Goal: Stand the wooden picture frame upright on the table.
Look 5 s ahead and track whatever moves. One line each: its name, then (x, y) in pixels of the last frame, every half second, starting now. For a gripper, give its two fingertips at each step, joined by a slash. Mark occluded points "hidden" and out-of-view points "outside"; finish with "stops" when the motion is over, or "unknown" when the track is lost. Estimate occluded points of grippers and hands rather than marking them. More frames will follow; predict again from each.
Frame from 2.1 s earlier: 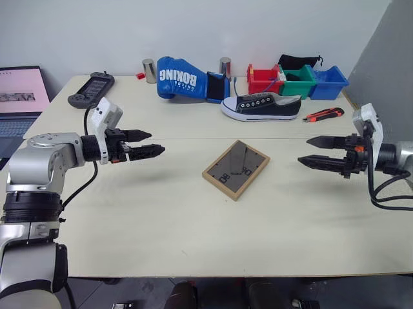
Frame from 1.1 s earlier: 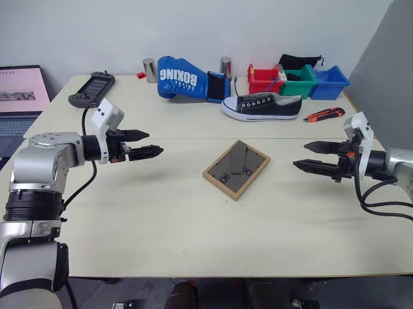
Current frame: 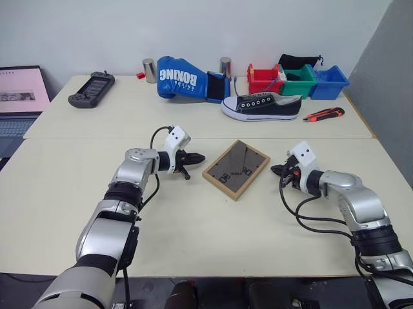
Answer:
wooden picture frame: (237, 169) (234, 168) (232, 171) (231, 171) (226, 174) (221, 180) stops
left gripper: (205, 158)/(204, 157) (212, 174)/(210, 173) (209, 181)/(208, 180) (205, 177)/(203, 176) (204, 179)/(203, 179) (199, 185)/(197, 184) (193, 180)/(190, 181) (191, 177)/(187, 179) (199, 186)/(193, 190) (209, 191)/(199, 199) (212, 188)/(201, 198)
right gripper: (270, 169)/(272, 167) (256, 163)/(257, 162) (250, 166)/(252, 164) (250, 167)/(251, 166) (246, 171)/(247, 170) (243, 179)/(244, 178) (255, 179)/(257, 178) (266, 181)/(268, 180) (259, 190)/(261, 188) (250, 189)/(251, 188) (245, 190)/(247, 189)

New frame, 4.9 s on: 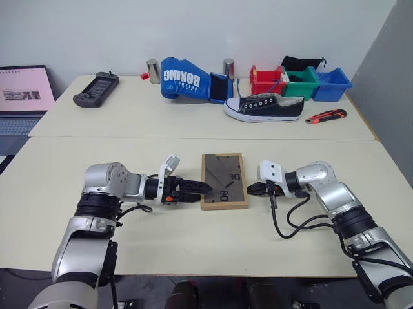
wooden picture frame: (223, 181) (222, 181) (221, 180) (217, 179) (214, 179) (215, 176) (216, 163) (220, 149) (222, 149) (222, 149) (216, 146)
left gripper: (213, 189)/(202, 198) (213, 186)/(202, 196) (214, 184)/(203, 194) (217, 185)/(207, 192) (217, 191)/(210, 194) (216, 190)/(210, 192) (219, 180)/(213, 183) (225, 170)/(219, 174) (225, 170)/(219, 174) (224, 171)/(218, 175) (217, 165)/(211, 169)
right gripper: (246, 190)/(247, 189) (244, 188)/(245, 187) (242, 186)/(244, 185) (237, 186)/(239, 185) (235, 186)/(236, 185) (236, 187)/(237, 185) (240, 168)/(241, 162) (234, 140)/(236, 125) (221, 136)/(228, 125) (218, 142)/(226, 127) (244, 149)/(251, 130)

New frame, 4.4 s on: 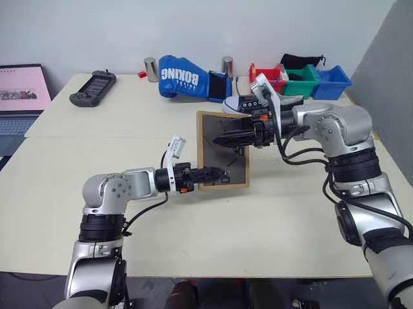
wooden picture frame: (223, 150) (218, 146) (212, 143) (201, 133) (211, 137) (222, 136) (224, 142) (225, 150) (221, 151) (228, 147) (230, 137)
left gripper: (226, 172)/(219, 176) (218, 166)/(212, 170) (211, 160)/(205, 165) (200, 146)/(195, 152) (210, 149)/(205, 154) (222, 148)/(217, 154) (225, 153)/(219, 160) (225, 163)/(219, 169) (224, 165)/(217, 171) (214, 166)/(206, 174) (196, 167)/(184, 164)
right gripper: (212, 141)/(221, 126) (239, 147)/(246, 129) (265, 154)/(270, 133) (276, 158)/(280, 129) (257, 162)/(259, 136) (244, 167)/(242, 141) (243, 168)/(241, 146) (242, 172)/(241, 157) (240, 172)/(237, 163) (244, 168)/(242, 160) (241, 155)/(240, 143)

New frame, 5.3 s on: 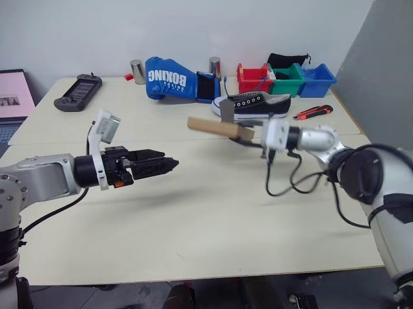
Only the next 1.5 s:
wooden picture frame: (221, 128) (215, 137) (209, 146) (205, 153)
right gripper: (229, 138)/(234, 124) (227, 146)/(231, 131) (224, 153)/(229, 138) (230, 164)/(232, 149)

